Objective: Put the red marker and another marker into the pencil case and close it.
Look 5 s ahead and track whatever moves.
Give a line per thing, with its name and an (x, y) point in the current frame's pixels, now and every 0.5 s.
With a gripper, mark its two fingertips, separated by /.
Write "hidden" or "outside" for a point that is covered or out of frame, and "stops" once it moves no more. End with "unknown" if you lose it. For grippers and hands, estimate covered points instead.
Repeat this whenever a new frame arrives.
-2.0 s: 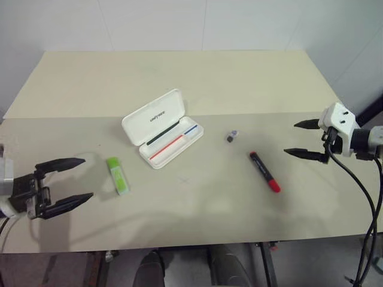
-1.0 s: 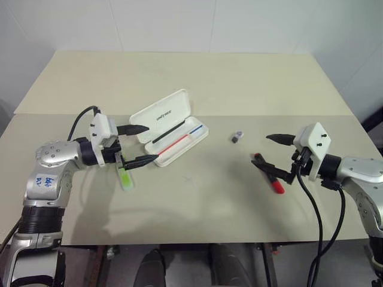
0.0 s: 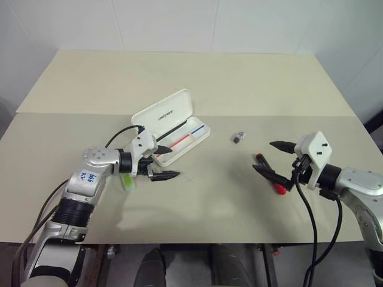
white pencil case: (171, 128) (171, 128) (177, 126) (175, 121) (185, 128) (190, 150) (194, 166) (196, 165) stops
left gripper: (173, 151)/(181, 173) (177, 154)/(183, 172) (173, 153)/(176, 157) (170, 151)/(173, 155) (175, 161)/(177, 166) (175, 182)/(177, 187) (174, 193)/(175, 197) (177, 191)/(177, 195) (180, 180)/(178, 197) (183, 167)/(185, 191) (185, 153)/(194, 180)
right gripper: (269, 143)/(252, 166) (274, 149)/(256, 172) (282, 155)/(266, 178) (284, 155)/(268, 178) (279, 173)/(266, 199) (277, 182)/(265, 210) (282, 185)/(267, 212) (286, 195)/(276, 224) (290, 189)/(278, 216) (290, 172)/(275, 196) (293, 157)/(273, 176)

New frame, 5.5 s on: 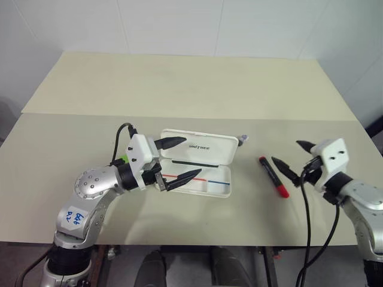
white pencil case: (197, 163) (195, 163) (192, 163) (191, 164) (193, 165) (192, 165) (188, 165) (186, 165) stops
red and black marker: (274, 178) (273, 177) (270, 176) (267, 177) (265, 179) (266, 168) (272, 137) (254, 123) (218, 144) (197, 162) (176, 169)
green highlighter: (128, 173) (128, 173) (125, 175) (124, 176) (126, 176) (125, 176) (119, 178) (116, 179) stops
small purple and black correction tape: (242, 141) (241, 141) (238, 140) (236, 141) (236, 143) (236, 142) (235, 139) (234, 138) hidden (231, 137) (231, 136)
left gripper: (187, 139)/(202, 169) (167, 162)/(175, 198) (139, 169)/(143, 207) (123, 182)/(122, 222) (117, 169)/(119, 209) (111, 159)/(115, 198) (107, 153)/(111, 191) (107, 153)/(110, 190) (109, 157)/(110, 194) (106, 157)/(108, 192) (103, 159)/(108, 192)
right gripper: (296, 141)/(271, 157) (292, 155)/(268, 170) (283, 164)/(262, 178) (277, 166)/(258, 180) (271, 169)/(259, 182) (270, 162)/(262, 170) (276, 133)/(267, 140) (257, 119)/(249, 128) (220, 140)/(216, 151) (200, 157)/(197, 167) (180, 165)/(178, 173)

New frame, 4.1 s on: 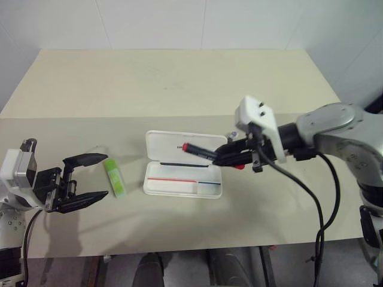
red and black marker: (214, 157) (193, 164) (172, 170) (176, 169) (180, 167) (181, 166) (181, 165) (184, 165) (186, 165) (184, 167) (181, 168)
green highlighter: (116, 178) (115, 178) (114, 178) (115, 178) (115, 178) (117, 177) (118, 175) (121, 174) (123, 173) (123, 172) (125, 158)
left gripper: (108, 156)/(109, 192) (106, 158)/(108, 192) (103, 159)/(108, 193) (110, 161)/(115, 197) (118, 164)/(124, 203) (106, 164)/(126, 185) (90, 171)/(121, 172) (100, 168)/(130, 169) (108, 168)/(136, 169) (115, 168)/(132, 169) (121, 154)/(133, 156)
right gripper: (215, 151)/(212, 163) (196, 159)/(193, 168) (176, 167)/(175, 174) (178, 166)/(179, 186) (180, 166)/(183, 200) (208, 152)/(208, 184) (235, 144)/(233, 174) (250, 153)/(246, 183) (265, 164)/(261, 195) (267, 163)/(263, 196) (269, 159)/(262, 192)

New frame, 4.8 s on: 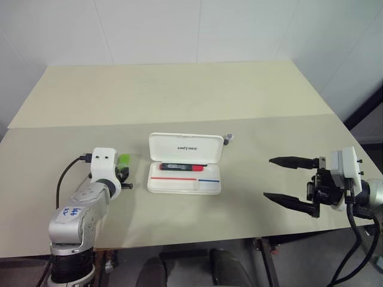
green highlighter: (121, 170) (130, 140) (140, 109) (159, 119) (173, 163) (179, 188) (177, 188) (175, 188) (174, 188) stops
left gripper: (116, 167)/(128, 167) (129, 134)/(140, 140) (143, 101)/(152, 112) (164, 109)/(172, 124) (179, 154)/(183, 168) (187, 180)/(189, 194) (189, 175)/(190, 196) (191, 171)/(191, 198) (193, 169)/(194, 202) (204, 155)/(208, 191) (141, 99)/(162, 130)
right gripper: (269, 160)/(263, 193) (269, 158)/(262, 190) (269, 155)/(261, 187) (267, 157)/(259, 188) (264, 160)/(256, 190) (261, 160)/(252, 191) (260, 159)/(250, 189) (259, 157)/(248, 187) (258, 156)/(247, 185) (258, 157)/(247, 185) (259, 133)/(242, 153)

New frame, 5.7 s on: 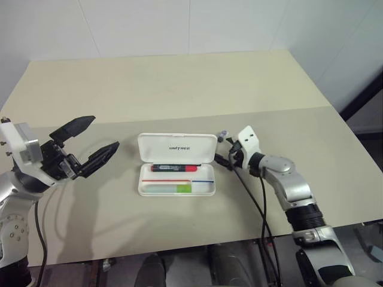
white pencil case: (177, 164) (167, 165) (161, 164) (159, 162) (158, 164) (157, 168) (160, 166) (162, 166) (157, 167) (161, 165) (164, 164)
red and black marker: (174, 168) (164, 172) (159, 172) (157, 170) (157, 172) (156, 177) (159, 175) (160, 174) (156, 176) (160, 174) (162, 173)
green highlighter: (167, 188) (159, 189) (154, 188) (153, 186) (153, 188) (152, 192) (154, 191) (156, 191) (152, 193) (155, 190) (157, 189)
small purple and black correction tape: (222, 136) (212, 135) (206, 133) (205, 130) (210, 126) (214, 127) (214, 128) (226, 120) (239, 100) (237, 116) (225, 164)
left gripper: (96, 117)/(119, 142) (83, 127)/(107, 152) (77, 126)/(101, 151) (79, 123)/(104, 147) (81, 121)/(106, 144) (85, 120)/(109, 144) (87, 121)/(110, 146) (99, 113)/(115, 145) (117, 114)/(123, 153) (129, 128)/(132, 169) (130, 151)/(132, 191)
right gripper: (226, 139)/(211, 155) (211, 138)/(199, 157) (205, 134)/(194, 151) (204, 127)/(193, 142) (210, 121)/(198, 131) (215, 119)/(203, 129) (214, 122)/(206, 129) (225, 113)/(218, 120) (238, 92)/(229, 98) (235, 108)/(223, 116) (223, 158)/(212, 165)

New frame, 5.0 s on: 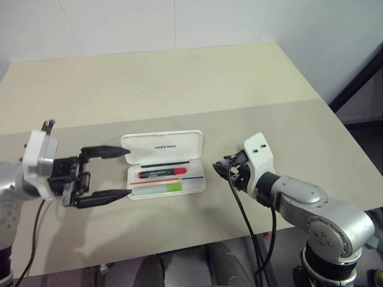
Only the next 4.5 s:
white pencil case: (164, 164) (163, 164) (163, 164) (162, 164) (163, 164) (164, 164) (166, 163) (169, 163) (171, 162) (172, 162)
red and black marker: (162, 173) (162, 173) (161, 173) (161, 173) (162, 173) (163, 173) (164, 172) (167, 172) stops
small purple and black correction tape: (225, 164) (214, 169) (204, 175) (193, 181) (194, 181) (195, 182) (196, 182) (199, 182) stops
left gripper: (130, 151)/(132, 191) (123, 160)/(127, 199) (118, 159)/(125, 197) (113, 158)/(123, 196) (111, 142)/(124, 177) (108, 123)/(125, 155) (105, 103)/(126, 132) (108, 103)/(119, 115) (124, 109)/(124, 112) (147, 120)/(146, 123)
right gripper: (223, 158)/(212, 165) (213, 162)/(202, 171) (202, 168)/(191, 177) (191, 173)/(180, 183) (201, 160)/(189, 173) (213, 144)/(199, 162) (225, 129)/(210, 151) (240, 139)/(227, 165) (259, 157)/(247, 185) (285, 167)/(276, 198)

